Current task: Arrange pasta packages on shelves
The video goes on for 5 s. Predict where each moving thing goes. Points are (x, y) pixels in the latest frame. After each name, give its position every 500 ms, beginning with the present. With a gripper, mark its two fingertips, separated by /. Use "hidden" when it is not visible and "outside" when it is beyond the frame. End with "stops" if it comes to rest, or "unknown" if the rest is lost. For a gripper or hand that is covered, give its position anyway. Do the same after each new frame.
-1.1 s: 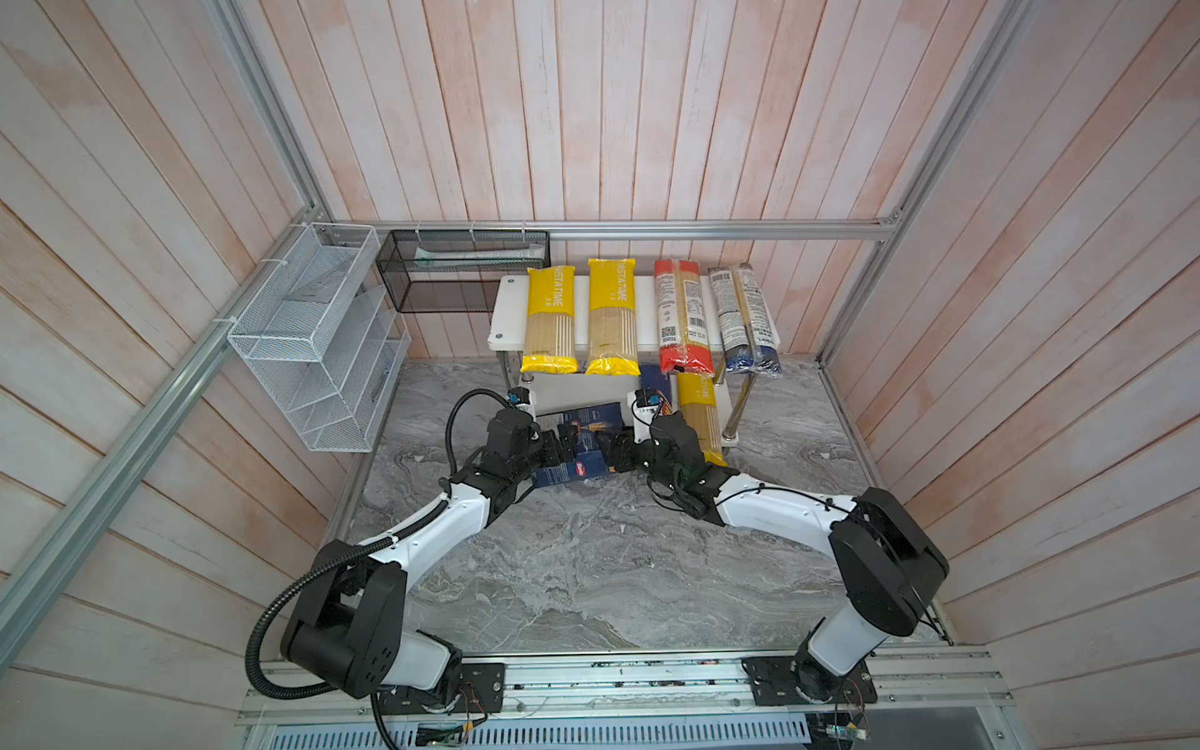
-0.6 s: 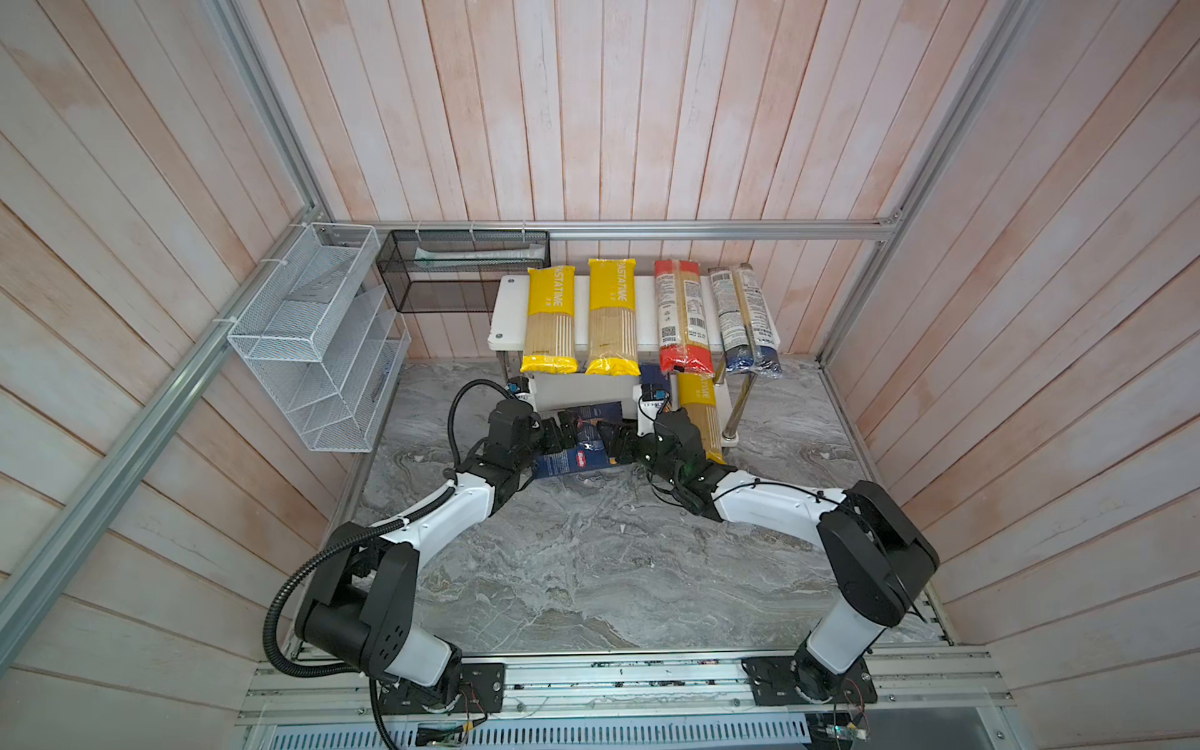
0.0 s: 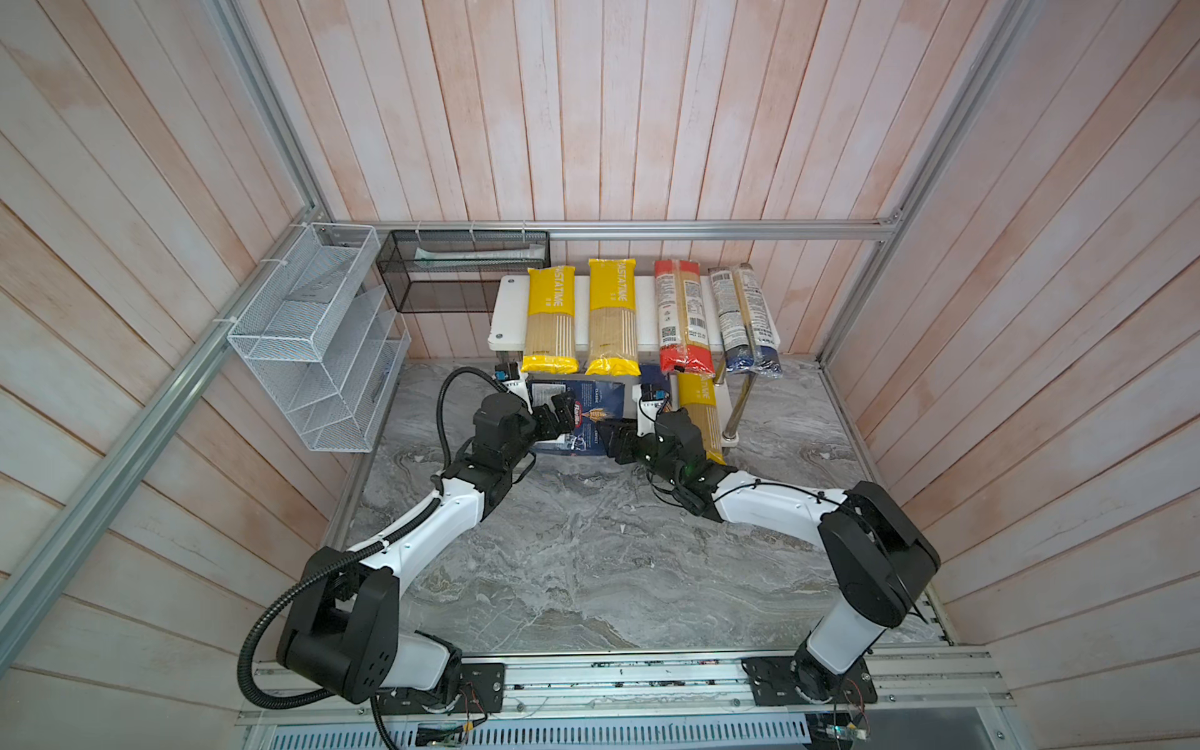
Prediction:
robot's left gripper: (535, 401)/(576, 395) (547, 385)/(586, 382) (568, 387)/(603, 387) (550, 392)/(588, 389) (490, 440)/(529, 429) (460, 482)/(496, 461) (464, 492)/(499, 472) (463, 495)/(499, 475) (457, 494)/(494, 474) (433, 478)/(476, 460) (414, 486)/(462, 472)
robot's right gripper: (595, 425)/(615, 422) (593, 442)/(614, 439) (583, 417)/(603, 412) (589, 415)/(609, 410) (568, 460)/(588, 448) (545, 483)/(564, 472) (535, 472)/(554, 462) (547, 457)/(566, 449) (553, 445)/(572, 438) (592, 463)/(615, 454) (770, 457)/(807, 465)

